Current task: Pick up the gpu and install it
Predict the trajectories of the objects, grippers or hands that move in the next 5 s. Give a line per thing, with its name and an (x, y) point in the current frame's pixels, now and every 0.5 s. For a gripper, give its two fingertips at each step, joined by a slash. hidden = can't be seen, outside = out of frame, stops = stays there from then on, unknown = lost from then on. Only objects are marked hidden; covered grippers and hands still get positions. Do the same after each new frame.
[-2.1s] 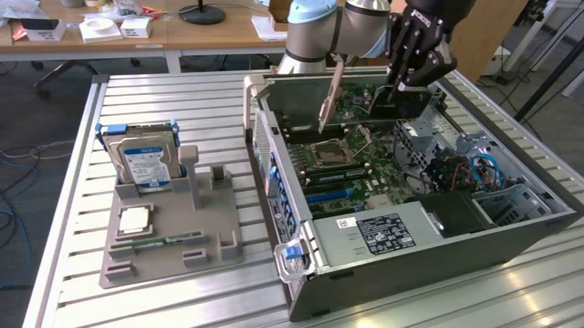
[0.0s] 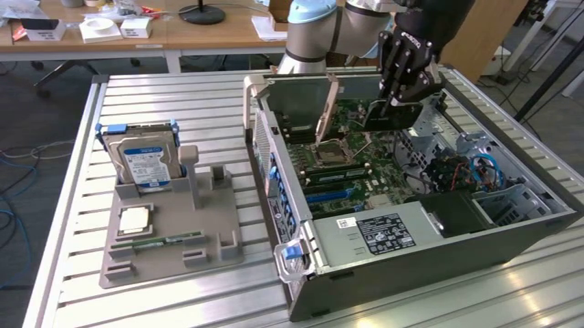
graphics card with metal bracket: (367, 113) (366, 114) (366, 116) (364, 120) (362, 124) (360, 127) (359, 130) (357, 133) (356, 135) (355, 138) (353, 142)
gripper: (381, 108)/(386, 114) (380, 109)/(385, 116) (380, 110)/(385, 117) (378, 113)/(383, 120) (377, 117)/(381, 124) (374, 121)/(379, 128) (372, 126)/(376, 132) (369, 129)/(374, 136) (369, 130)/(373, 136) (368, 132)/(372, 139) (366, 136)/(370, 143)

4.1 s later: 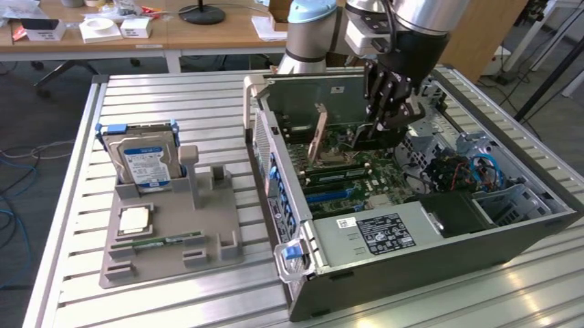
graphics card with metal bracket: (356, 136) (354, 139) (353, 143) (352, 146) (350, 150) (349, 153) (348, 155) (347, 157) (346, 158) stops
gripper: (369, 130)/(373, 136) (367, 133)/(372, 139) (366, 137)/(370, 143) (364, 141)/(368, 147) (362, 144)/(366, 151) (360, 148)/(364, 155) (359, 150)/(363, 157) (359, 151)/(363, 158) (358, 153)/(361, 160) stops

